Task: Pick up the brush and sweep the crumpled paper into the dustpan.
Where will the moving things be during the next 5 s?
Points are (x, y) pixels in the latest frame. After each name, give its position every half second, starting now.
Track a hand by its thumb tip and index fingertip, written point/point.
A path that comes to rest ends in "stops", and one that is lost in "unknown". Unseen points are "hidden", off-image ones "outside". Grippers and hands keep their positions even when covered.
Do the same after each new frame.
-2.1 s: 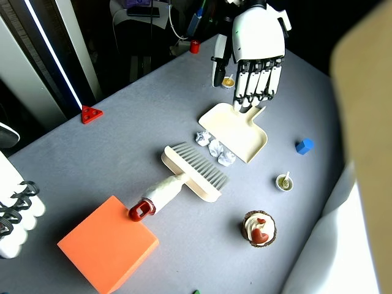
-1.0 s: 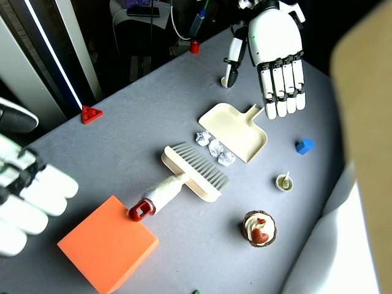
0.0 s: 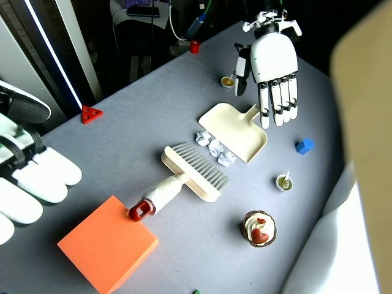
cream dustpan: (235, 130) (235, 130) (235, 130) (235, 130) (235, 130) (234, 129) (231, 124) (230, 124) (234, 126) (233, 136) (239, 138)
left robot hand: (48, 114)/(79, 176) (48, 114)/(80, 176) (48, 114)/(81, 176) (49, 114)/(83, 176) (49, 114)/(86, 173) (50, 114)/(87, 172) (49, 116)/(86, 174) (58, 122)/(103, 163) (77, 147)/(129, 169) (95, 164)/(162, 172) (101, 178)/(172, 165)
right robot hand: (238, 95)/(265, 127) (241, 96)/(267, 127) (243, 96)/(268, 127) (245, 97)/(269, 127) (242, 101)/(265, 129) (242, 104)/(262, 129) (248, 107)/(261, 123) (249, 108)/(262, 123) (254, 110)/(266, 125) (253, 119)/(265, 134) (260, 121)/(273, 136)

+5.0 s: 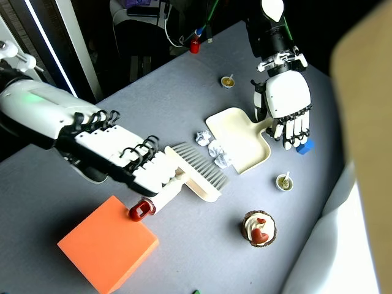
left robot hand: (101, 178)/(172, 165) (107, 185)/(176, 168) (119, 187)/(182, 174) (132, 192)/(191, 182) (143, 195)/(202, 186) (147, 194)/(208, 187) (148, 194)/(212, 188) (150, 192)/(214, 191) (151, 198)/(188, 200) (145, 208)/(180, 200) (146, 213)/(182, 200)

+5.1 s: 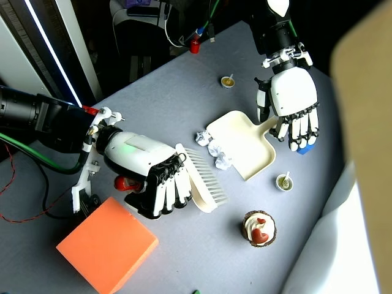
cream brush with red-tipped handle: (182, 180) (181, 167) (187, 151) (194, 143) (198, 146) (208, 138) (203, 144) (200, 147) (200, 146) (201, 146) (206, 142)
left robot hand: (146, 213)/(182, 200) (164, 207)/(192, 190) (179, 184)/(206, 173) (188, 168)/(209, 163) (194, 177)/(205, 164) (214, 158)/(230, 152) (216, 160)/(232, 156) (219, 160)/(233, 156) (207, 169)/(222, 159) (205, 170)/(222, 158) (202, 170)/(217, 157)

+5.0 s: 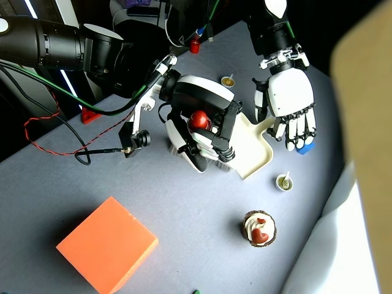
cream brush with red-tipped handle: (206, 142) (206, 142) (205, 142) (204, 134) (207, 137) (208, 142) (203, 140) (201, 143) (210, 141) (222, 133) (227, 130)
crumpled paper ball: hidden hidden hidden hidden (226, 168) (227, 169) hidden hidden hidden (242, 149) (247, 143)
left robot hand: (202, 170)/(217, 157) (203, 171)/(216, 157) (200, 171)/(214, 159) (199, 166)/(213, 154) (199, 169)/(213, 158) (197, 172)/(213, 163) (190, 168)/(207, 161) (188, 170)/(204, 165) (198, 168)/(214, 163) (212, 161)/(226, 156) (218, 158)/(230, 153)

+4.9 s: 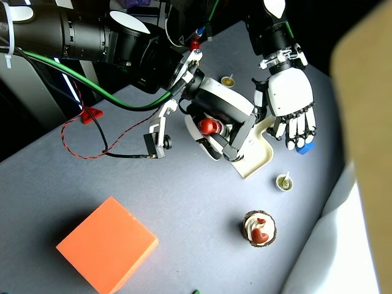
cream brush with red-tipped handle: (226, 130) (229, 127) (221, 121) (210, 138) (217, 137) (230, 131) (233, 120) (192, 115) (167, 138) (157, 148) (156, 157)
left robot hand: (217, 159)/(230, 154) (222, 157)/(234, 152) (216, 154)/(229, 146) (201, 167)/(216, 162) (209, 166)/(223, 161) (223, 161)/(236, 155) (228, 151)/(243, 142) (195, 154)/(211, 143) (154, 165)/(170, 160) (145, 178)/(161, 171) (147, 171)/(171, 177)
right robot hand: (260, 121)/(273, 136) (260, 121)/(273, 136) (259, 121)/(272, 135) (259, 121)/(272, 135) (259, 121)/(271, 136) (258, 121)/(271, 136) (258, 121)/(271, 136) (257, 121)/(271, 136) (258, 120)/(271, 135) (254, 123)/(272, 143) (254, 124)/(274, 148)

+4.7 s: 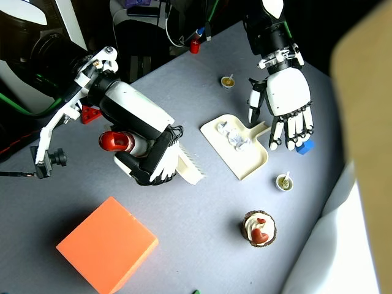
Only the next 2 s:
cream brush with red-tipped handle: (156, 151) (156, 160) (156, 170) stops
left robot hand: (143, 182)/(159, 175) (150, 164)/(179, 179) (157, 146)/(199, 184) (137, 145)/(180, 173) (118, 144)/(160, 162)
right robot hand: (252, 124)/(273, 148) (255, 123)/(275, 147) (258, 123)/(277, 146) (257, 121)/(280, 148) (255, 120)/(283, 149)

